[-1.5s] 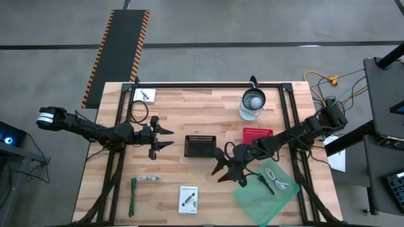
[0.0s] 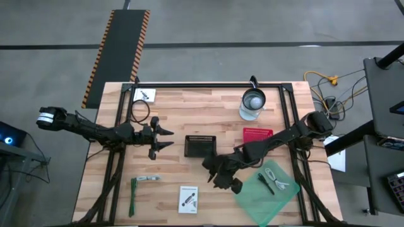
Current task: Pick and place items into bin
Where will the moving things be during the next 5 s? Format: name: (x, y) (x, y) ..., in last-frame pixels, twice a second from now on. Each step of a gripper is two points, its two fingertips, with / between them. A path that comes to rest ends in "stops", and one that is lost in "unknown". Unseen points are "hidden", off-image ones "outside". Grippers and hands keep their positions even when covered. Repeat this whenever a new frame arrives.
robot's left gripper: (174, 133)/(174, 141) (174, 134)/(174, 142) (176, 152)/(172, 159) (176, 162)/(175, 168) (166, 172)/(166, 179) (152, 175)/(153, 183) (151, 175)/(152, 182) (148, 173)/(150, 181) (146, 172)/(148, 179) (149, 174)/(151, 181) (149, 175)/(151, 182)
robot's right gripper: (213, 187)/(209, 183) (213, 181)/(210, 179) (214, 181)/(212, 180) (214, 180)/(212, 178) (216, 180)/(214, 178) (219, 168)/(218, 166) (227, 151)/(226, 149) (233, 138)/(233, 136) stops

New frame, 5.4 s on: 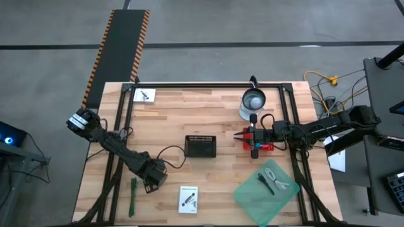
bundled white cable: (148, 178) (148, 178) hidden hidden hidden hidden (189, 158) (190, 157) (192, 155) (201, 150) (209, 145)
robot's left gripper: (149, 174)/(151, 182) (150, 179)/(151, 182) (149, 185)/(149, 186) (162, 179)/(162, 180) (183, 172)/(183, 173) (195, 160)/(195, 161) (193, 157)/(193, 158) (193, 157)/(193, 158) (195, 153)/(195, 154) (204, 149)/(204, 150) (212, 144)/(212, 145)

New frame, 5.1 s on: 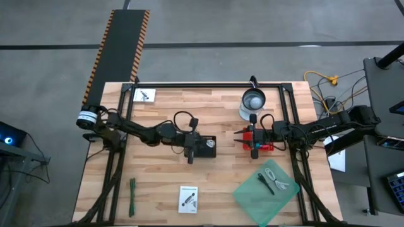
bundled white cable: (210, 144) (221, 139) (225, 136) (229, 136) (232, 136) (233, 137) stops
robot's left gripper: (213, 142)/(213, 143) (225, 139)/(225, 140) (229, 135)/(229, 136) (232, 134)/(231, 135) (235, 135)/(235, 136) (236, 135)/(236, 136) (238, 136)/(238, 137) stops

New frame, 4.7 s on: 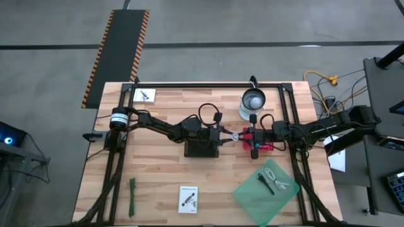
bundled white cable: (235, 137) (235, 137) (236, 137) (236, 137) (236, 137) (237, 136) (242, 145) (249, 158) (251, 161) (245, 149) (237, 131)
robot's left gripper: (238, 135)/(238, 137) (238, 134)/(238, 139) (238, 132)/(238, 141) (235, 131)/(234, 142) (217, 131)/(216, 142) (193, 131)/(192, 141) (190, 131)/(189, 141) stops
robot's right gripper: (233, 137)/(233, 136) (233, 137)/(233, 136) (233, 137)/(233, 136) (233, 137)/(233, 136) (233, 137)/(233, 136) (233, 137)/(233, 136) (233, 138)/(233, 137) (243, 160)/(242, 160) (244, 164)/(243, 163) (237, 151)/(236, 150) (233, 129)/(233, 128)

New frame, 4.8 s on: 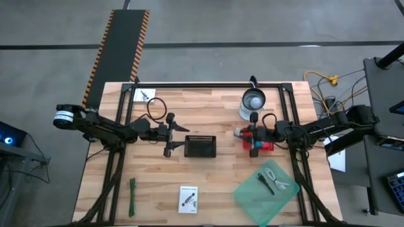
bundled white cable: (238, 132) (236, 129) (234, 125) (233, 123) (238, 125) (242, 130) (246, 137) (250, 143) (254, 150) (259, 159) (264, 170)
robot's right gripper: (233, 135)/(233, 134) (233, 128)/(233, 127) (229, 129)/(229, 128) (232, 126)/(233, 126) (238, 131)/(239, 131) (243, 138)/(244, 138) (249, 144)/(249, 144) (255, 153)/(256, 153) (258, 159)/(259, 159) (264, 168)/(264, 168) (271, 179)/(271, 178)

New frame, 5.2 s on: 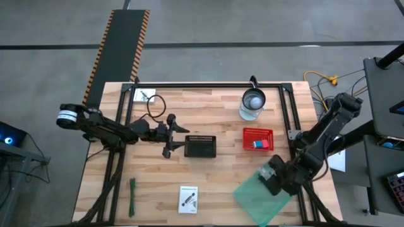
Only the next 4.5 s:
bundled white cable: (266, 174) (262, 181) (258, 189) (254, 198) (252, 198) (251, 199) stops
robot's right gripper: (271, 184)/(271, 183) (265, 191)/(266, 191) (261, 199)/(261, 199) (259, 208)/(260, 208) (257, 210)/(257, 210) (256, 207)/(257, 206) (254, 209)/(255, 208) (254, 209)/(256, 208) (253, 211)/(257, 207) (254, 213)/(256, 208)

